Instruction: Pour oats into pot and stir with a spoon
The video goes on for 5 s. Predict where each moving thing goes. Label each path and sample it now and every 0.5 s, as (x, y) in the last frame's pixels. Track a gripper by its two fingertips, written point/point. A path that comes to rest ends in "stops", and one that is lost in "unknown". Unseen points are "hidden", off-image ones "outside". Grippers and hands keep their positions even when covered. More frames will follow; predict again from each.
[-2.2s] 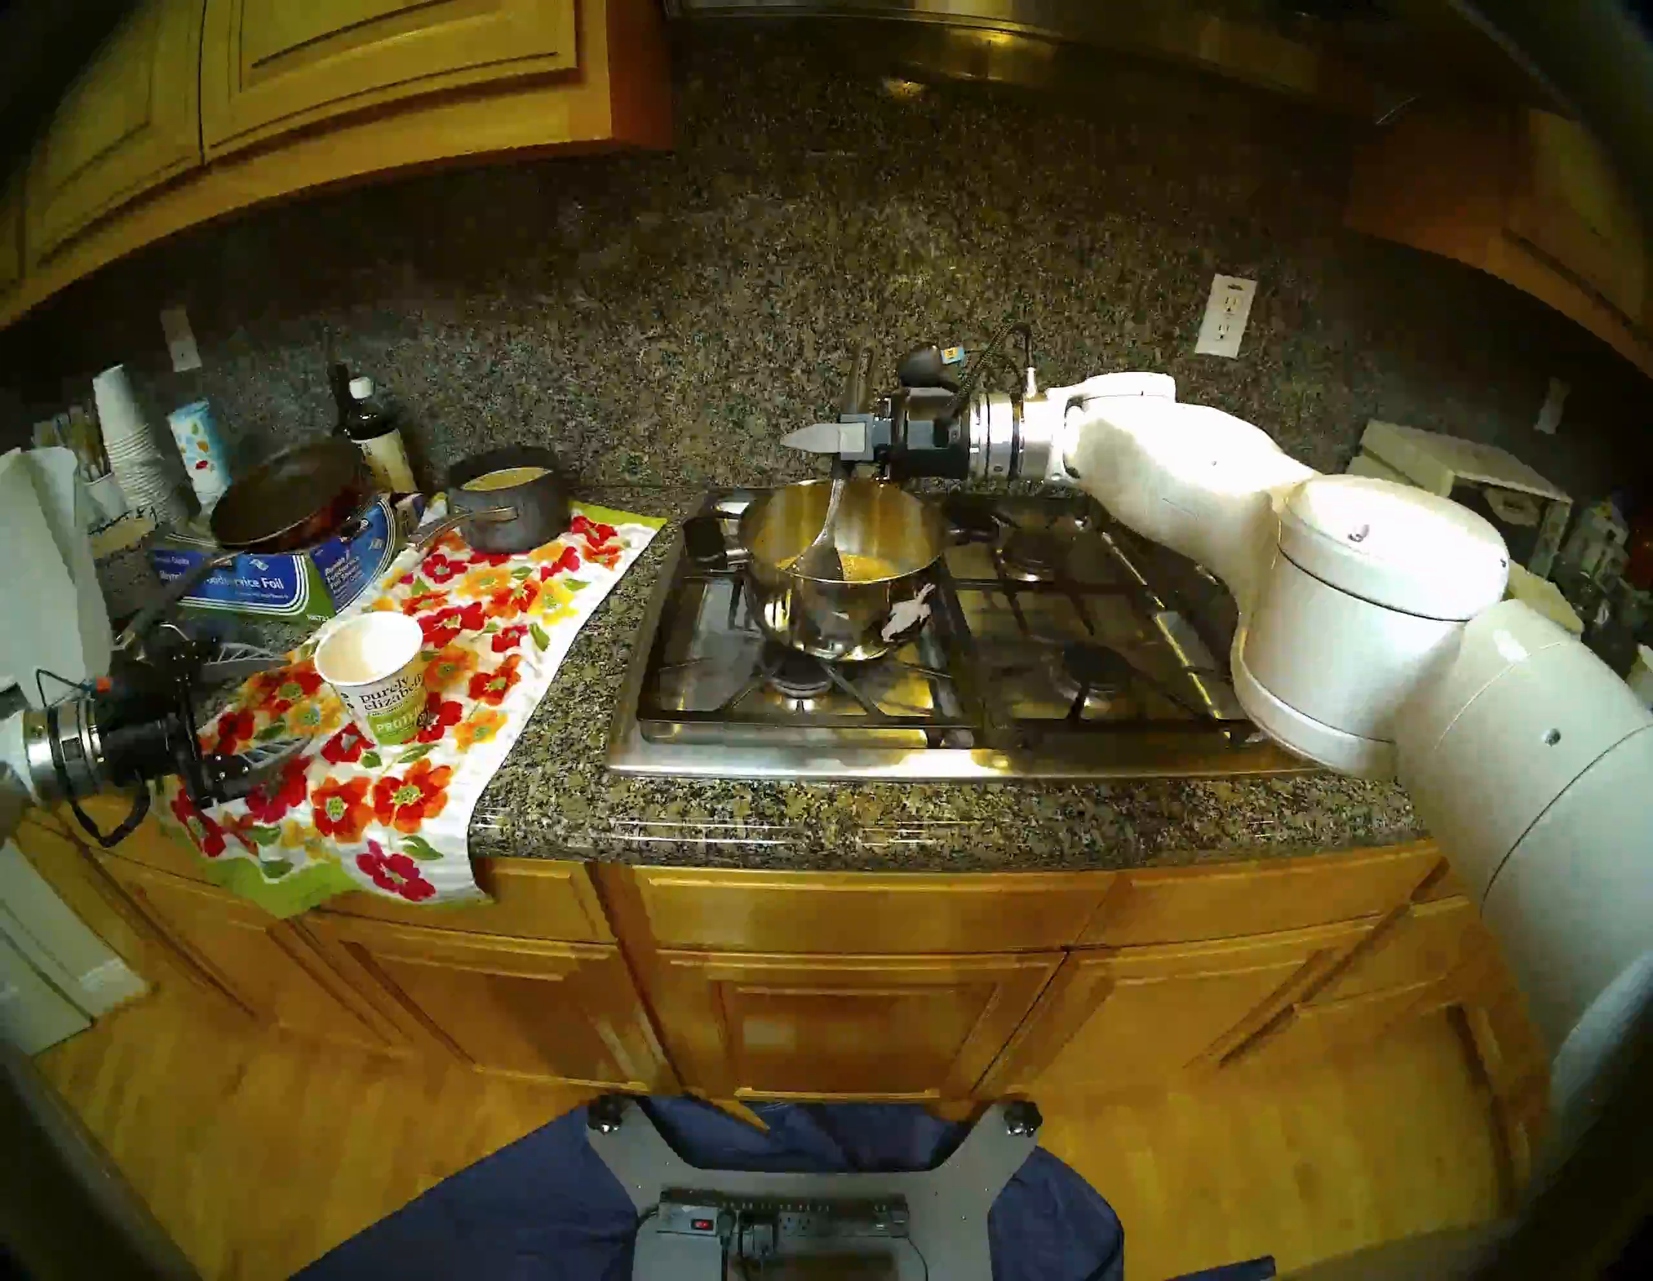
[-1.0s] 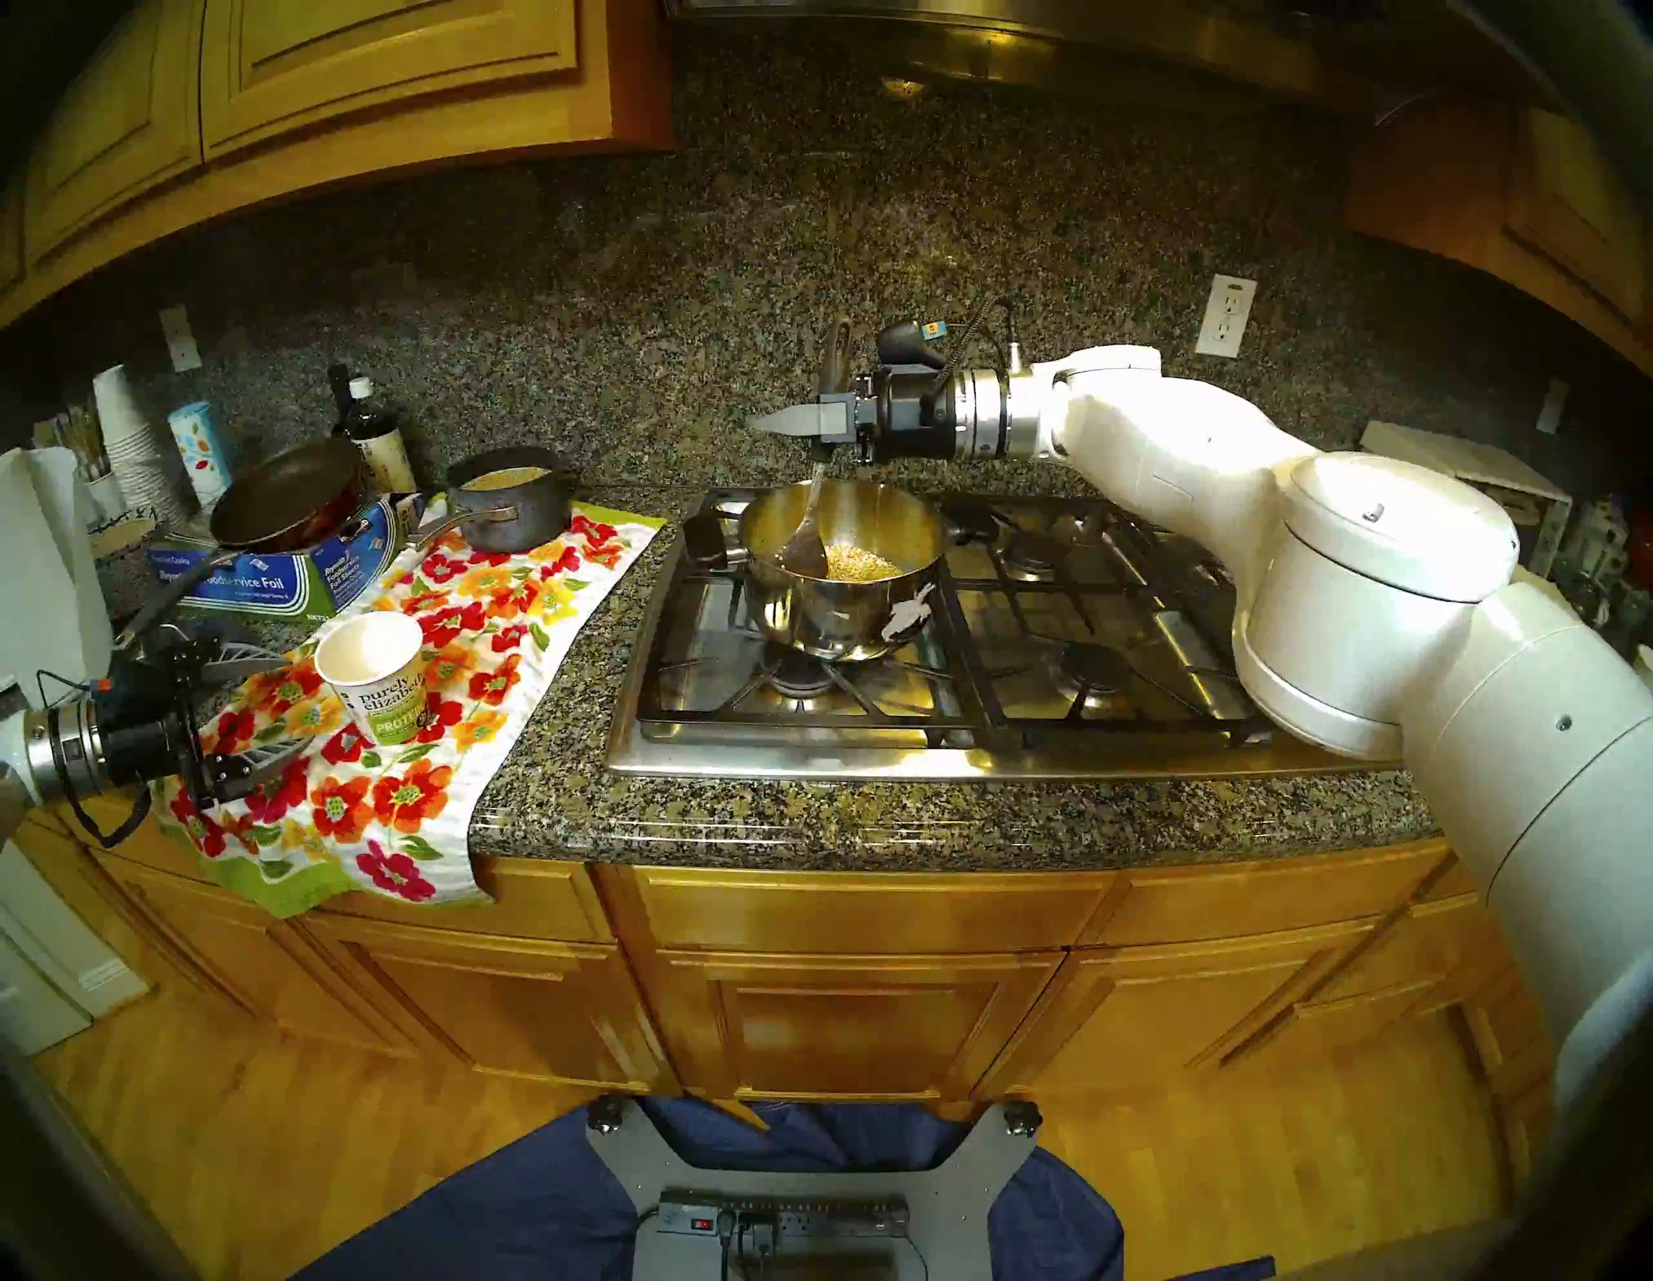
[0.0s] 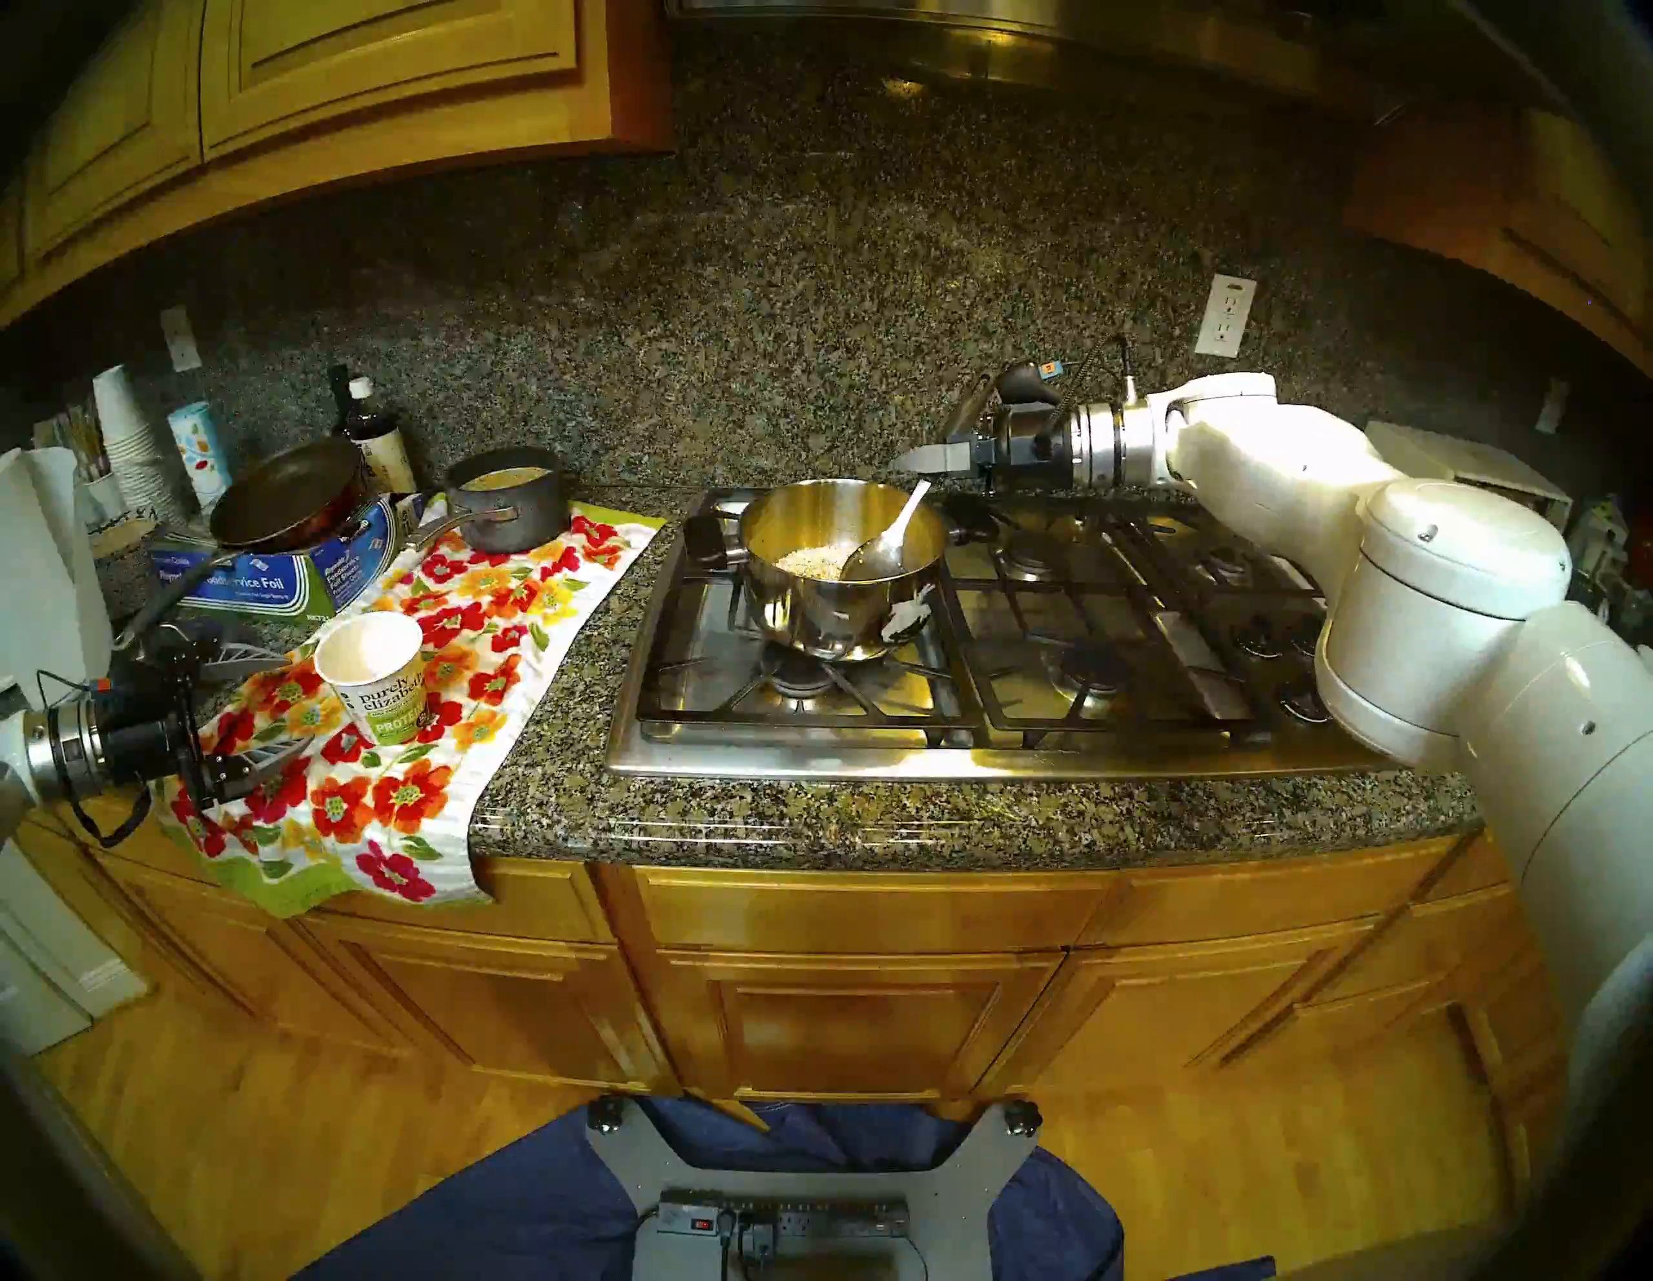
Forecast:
metal serving spoon with dark handle: (917, 496) (891, 479) (880, 467) (851, 455) (809, 435) (809, 436) (819, 443) (824, 454) (860, 478) (917, 493) (902, 482)
robot's right gripper: (937, 464)/(935, 464) (899, 440)/(896, 440) (885, 426)/(882, 426) (851, 416)/(849, 416) (802, 391)/(800, 391) (803, 383)/(802, 383) (822, 384)/(822, 383) (824, 416)/(824, 416) (861, 447)/(861, 447) (928, 460)/(927, 460) (920, 447)/(919, 447)

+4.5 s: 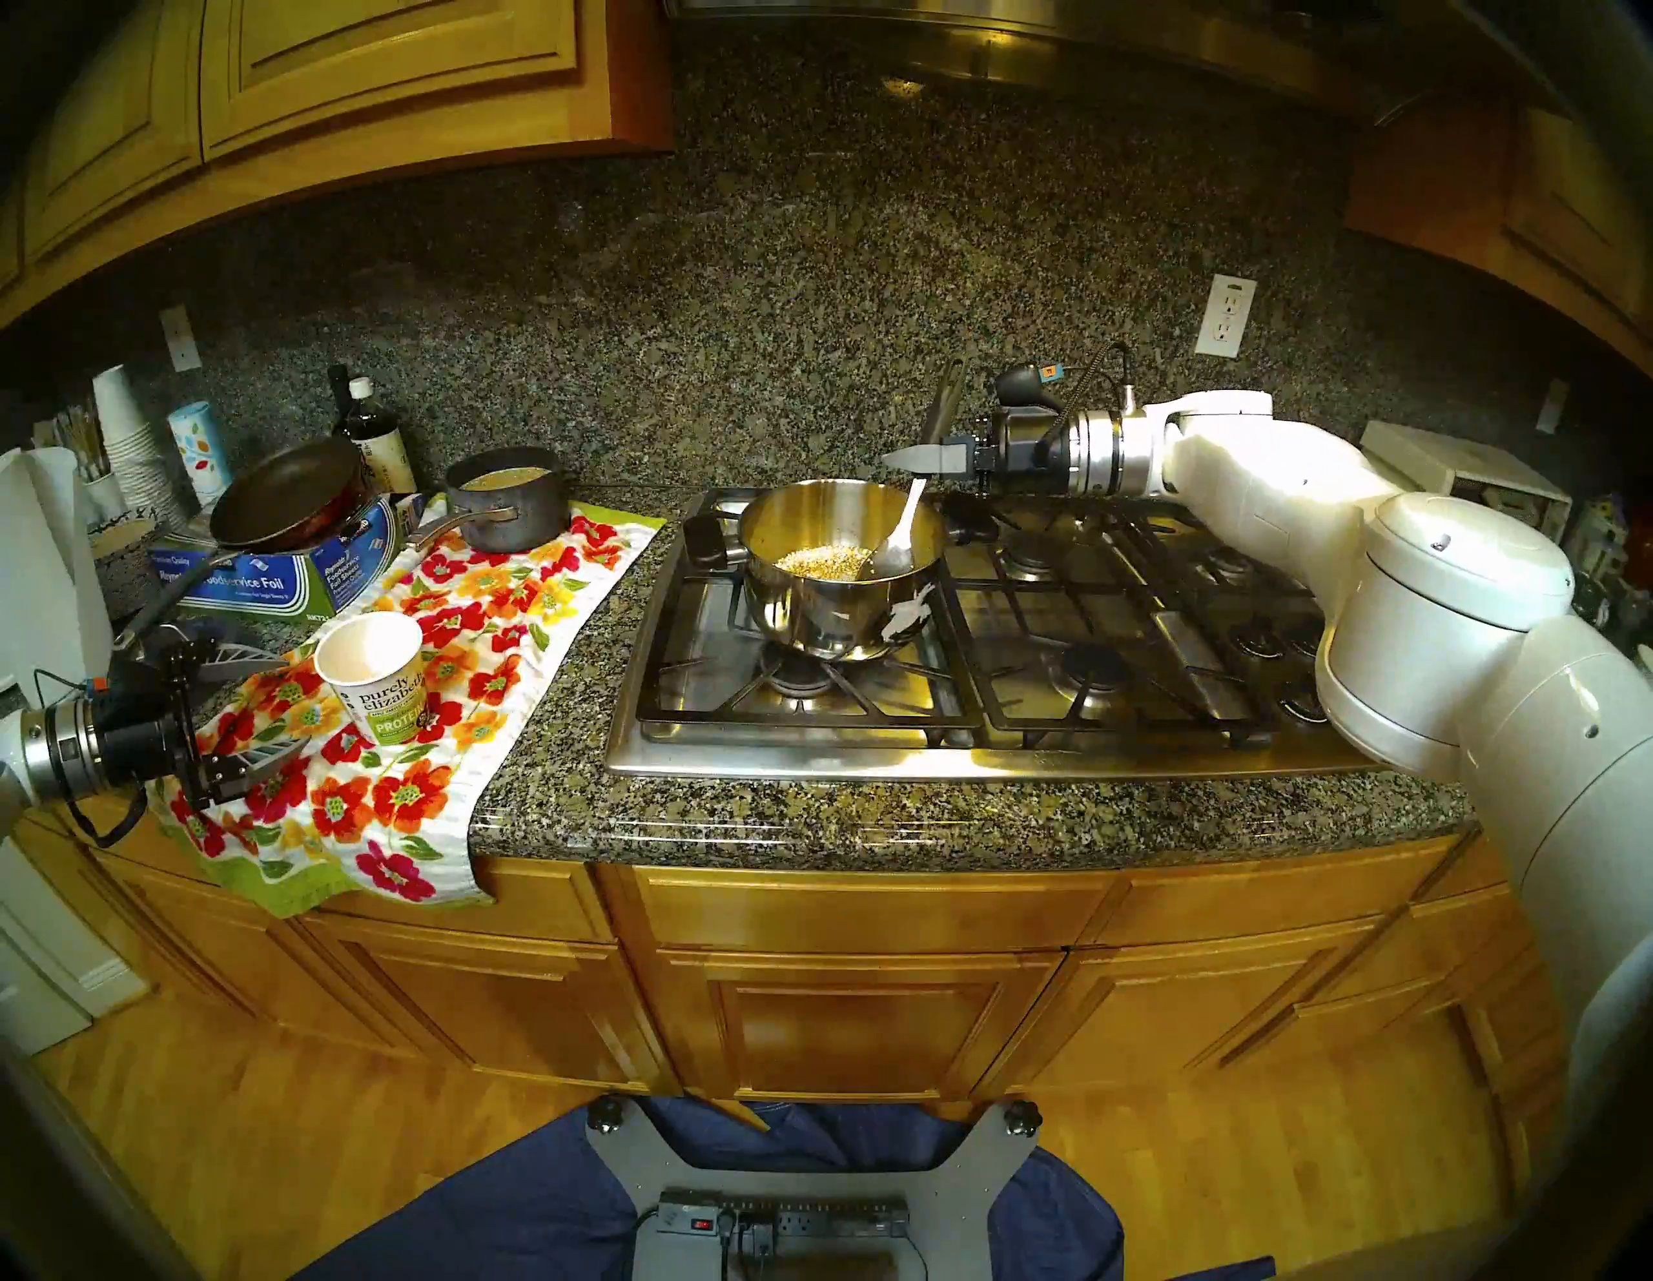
metal serving spoon with dark handle: (917, 493) (902, 482) (887, 471) (861, 464) (819, 463) (777, 462) (773, 451) (774, 440) (788, 436) (810, 442) (830, 449)
robot's left gripper: (238, 670)/(259, 745) (244, 674)/(264, 750) (249, 682)/(269, 758) (253, 690)/(272, 766) (256, 696)/(274, 773) (257, 698)/(275, 775) (254, 695)/(272, 772) (249, 690)/(267, 767) (243, 680)/(263, 756) stops
robot's right gripper: (928, 460)/(927, 460) (920, 447)/(919, 447) (893, 439)/(891, 439) (860, 439)/(858, 439) (811, 440)/(809, 440) (760, 418)/(759, 418) (747, 401)/(746, 401) (765, 392)/(764, 392) (777, 382)/(777, 382) (795, 394)/(794, 393) (828, 405)/(827, 404)

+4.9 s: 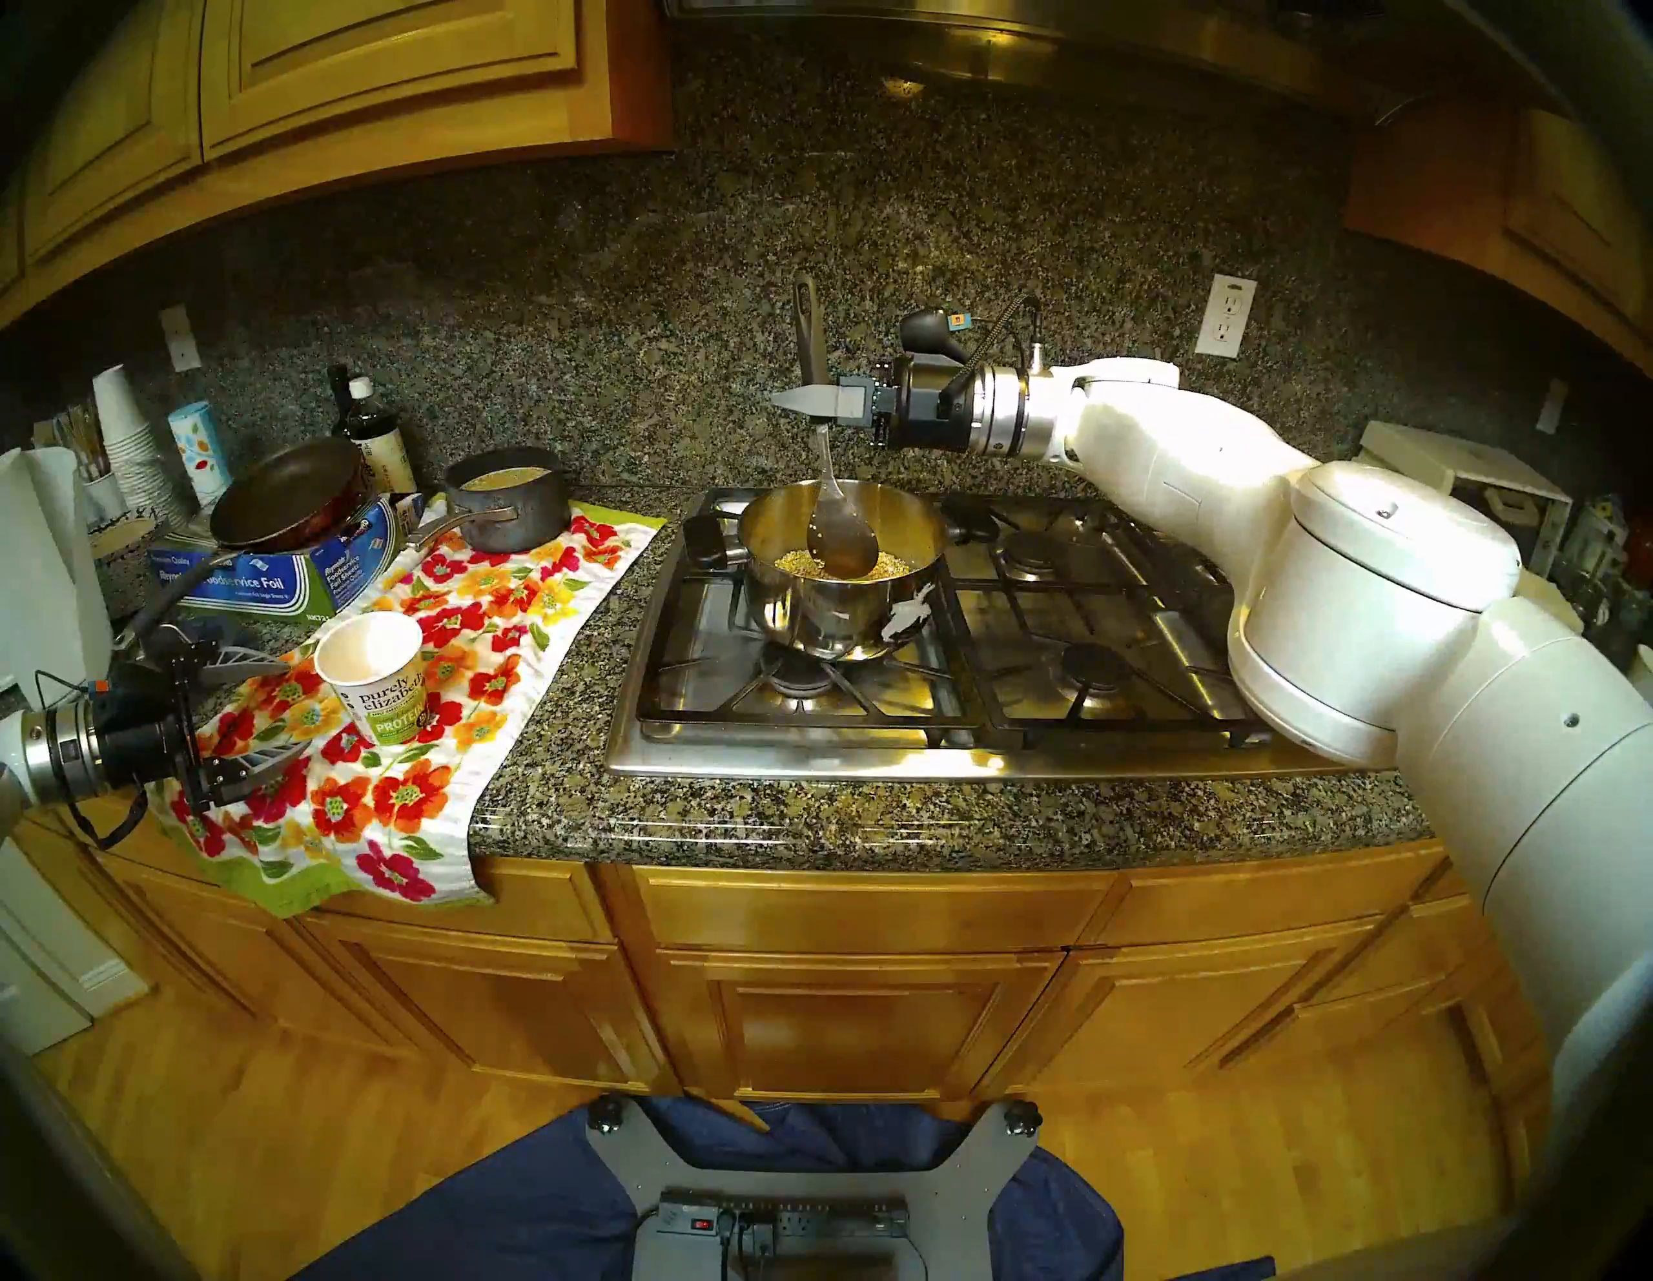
metal serving spoon with dark handle: (826, 447) (846, 457) (866, 467) (886, 478) (864, 478) (844, 481) (817, 481) (782, 476) (775, 466) (797, 456) (820, 455)
robot's right gripper: (821, 402)/(821, 402) (843, 417)/(843, 417) (869, 463)/(868, 463) (880, 452)/(879, 451) (856, 446)/(855, 446) (823, 452)/(822, 452) (796, 447)/(795, 447) (755, 439)/(753, 440) (751, 429)/(750, 429) (786, 412)/(785, 412) (813, 407)/(813, 407)

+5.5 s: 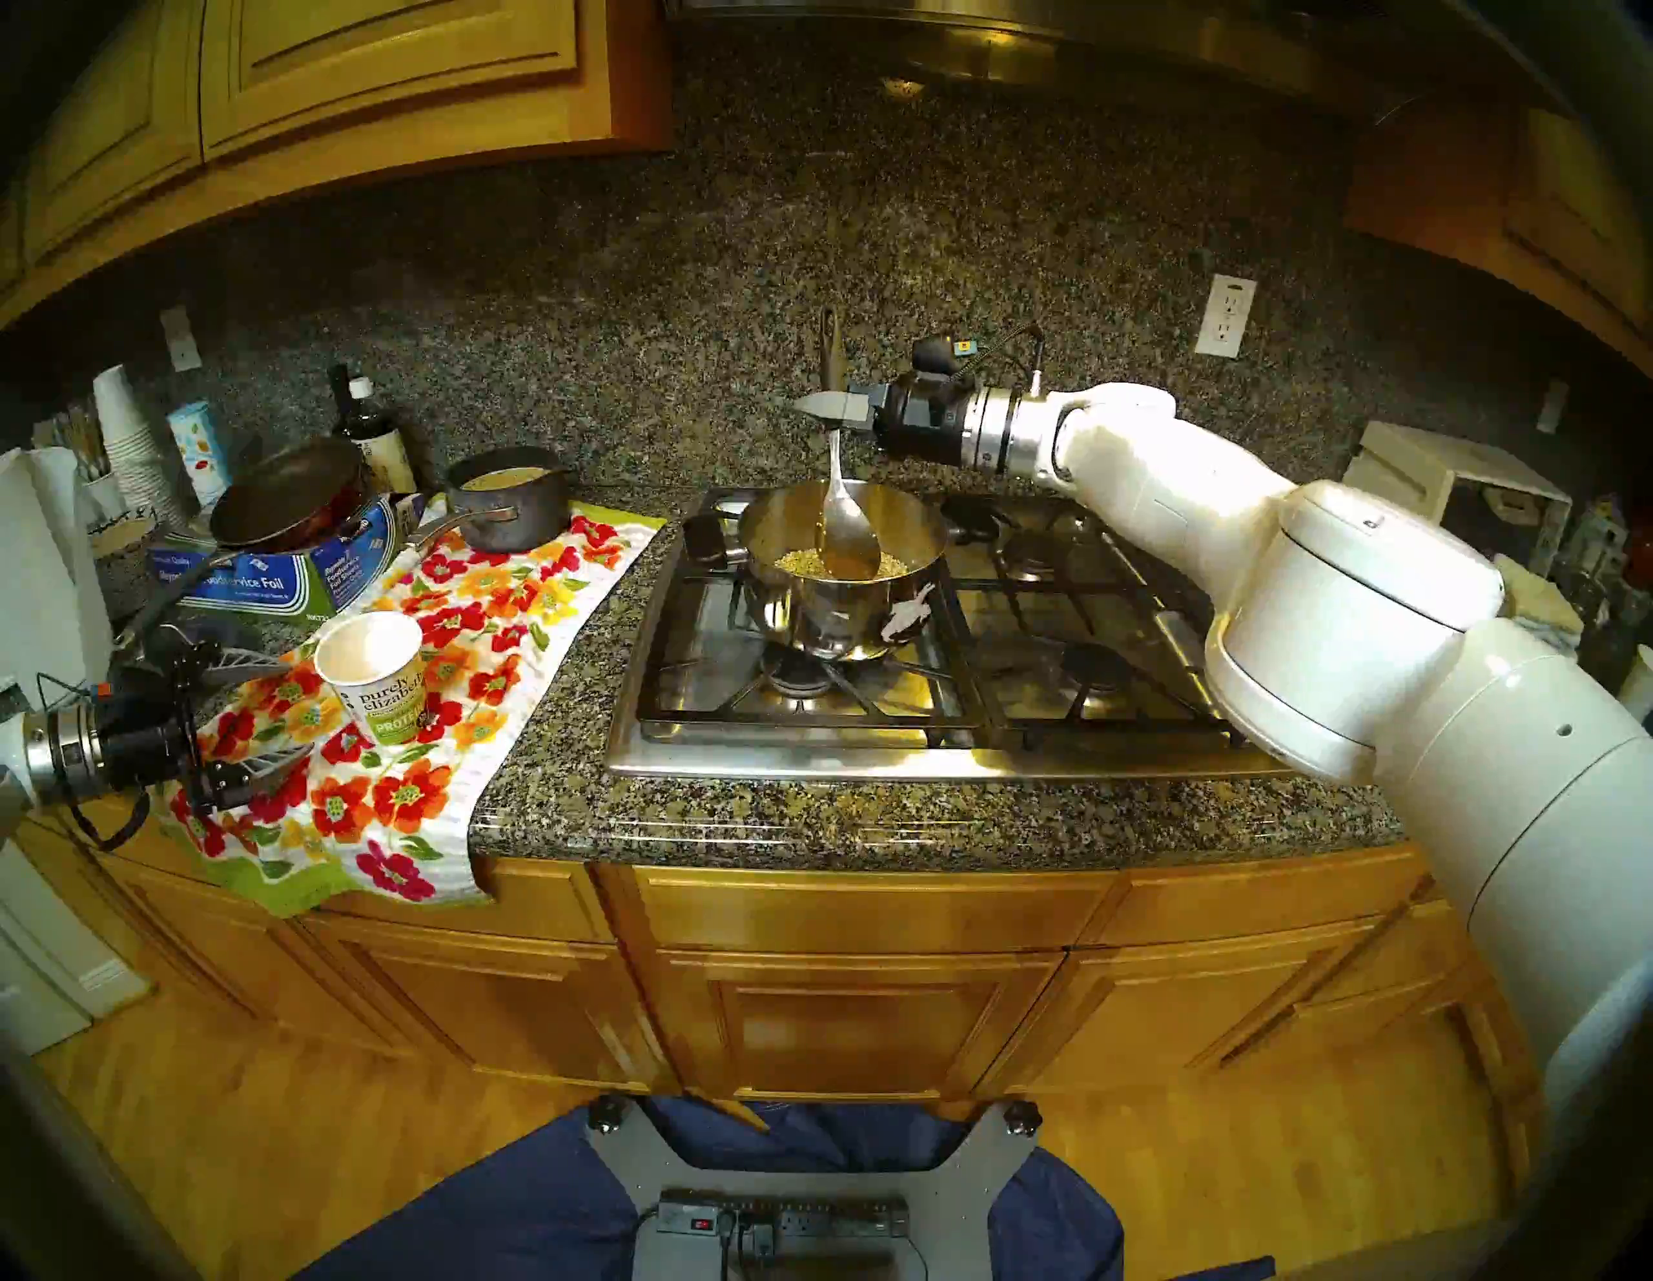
metal serving spoon with dark handle: (839, 460) (836, 466) (832, 475) (832, 480) (843, 483) (853, 487) (854, 496) stops
robot's right gripper: (833, 409)/(832, 408) (829, 417)/(828, 416) (826, 433)/(825, 433) (828, 437)/(827, 437) (845, 439)/(844, 437) (855, 443)/(854, 442) (862, 443)/(861, 441) (878, 461)/(855, 420) (892, 462)/(868, 416) (915, 441)/(893, 393) (952, 399)/(934, 347)

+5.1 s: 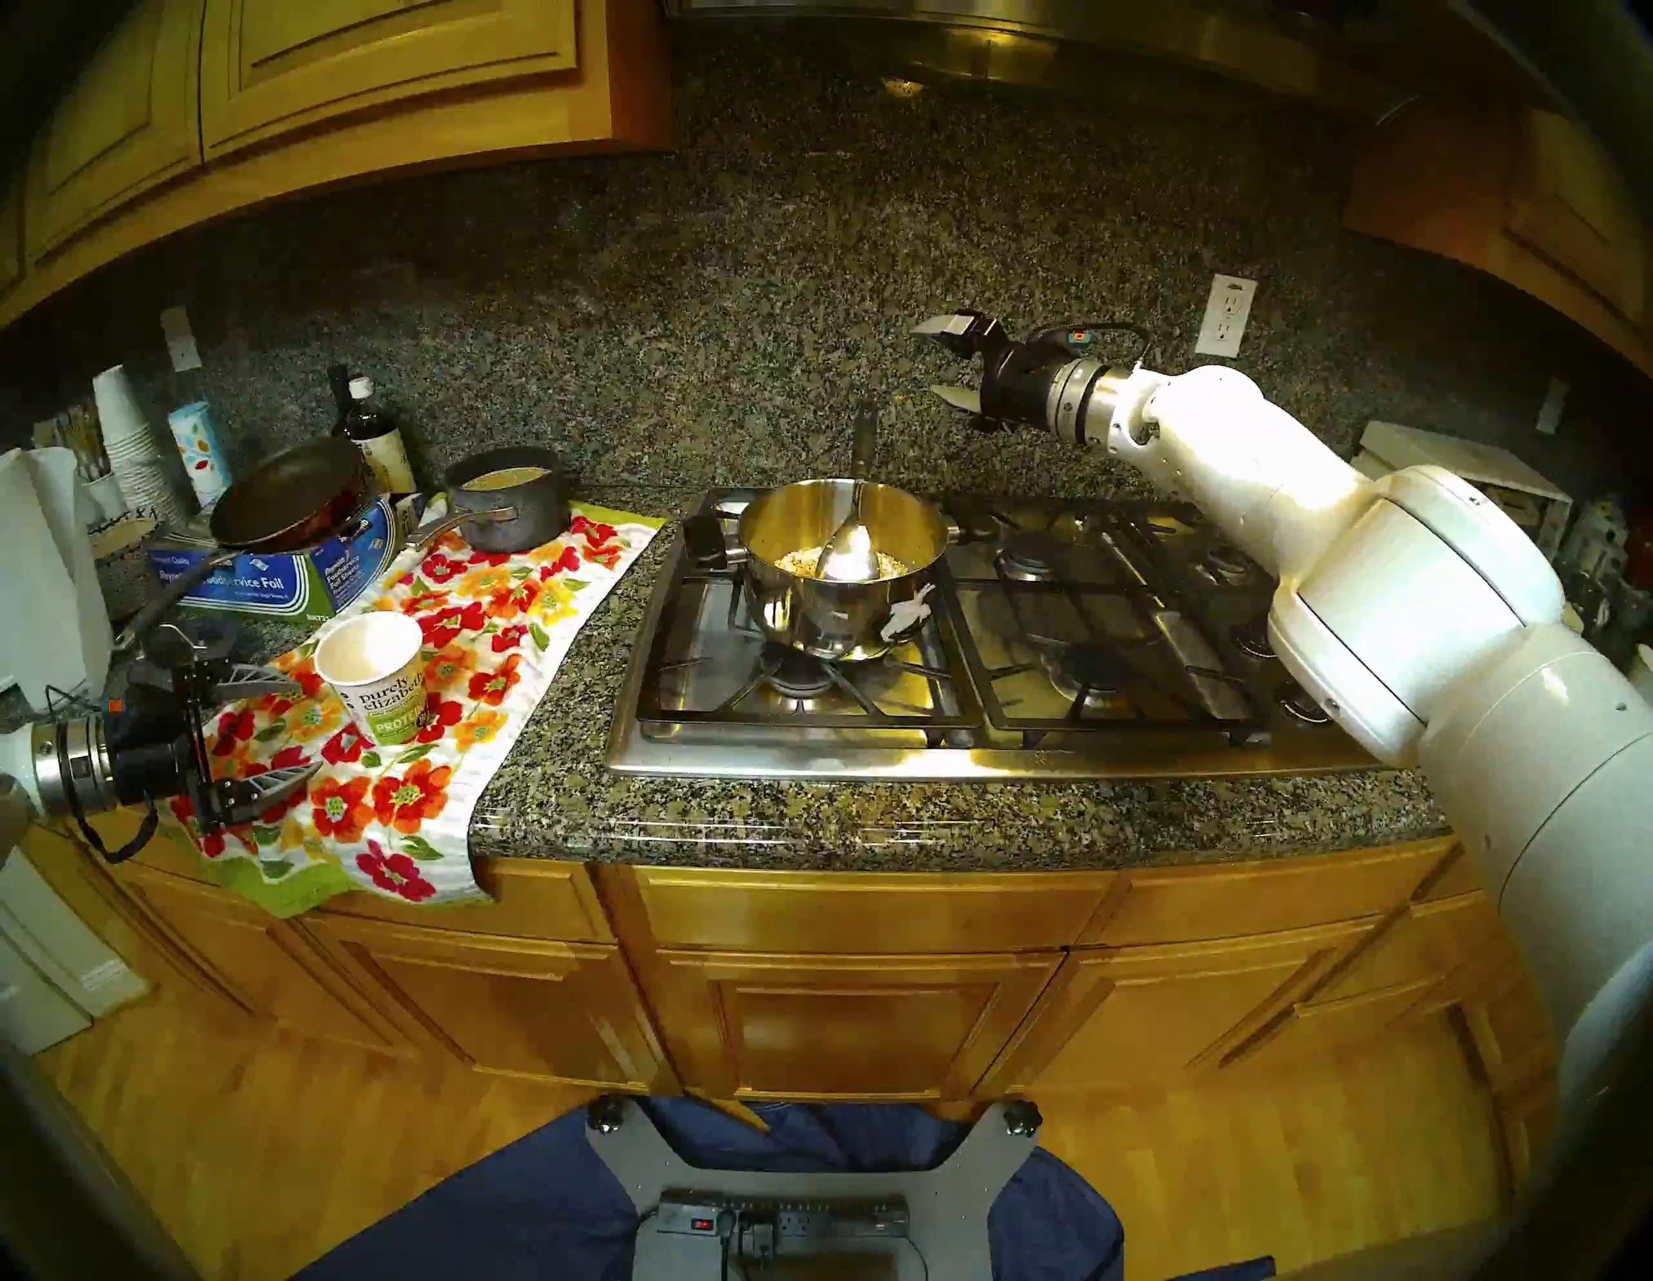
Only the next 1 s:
robot's right gripper: (960, 387)/(943, 334) (984, 346)/(973, 291) (984, 336)/(968, 286)

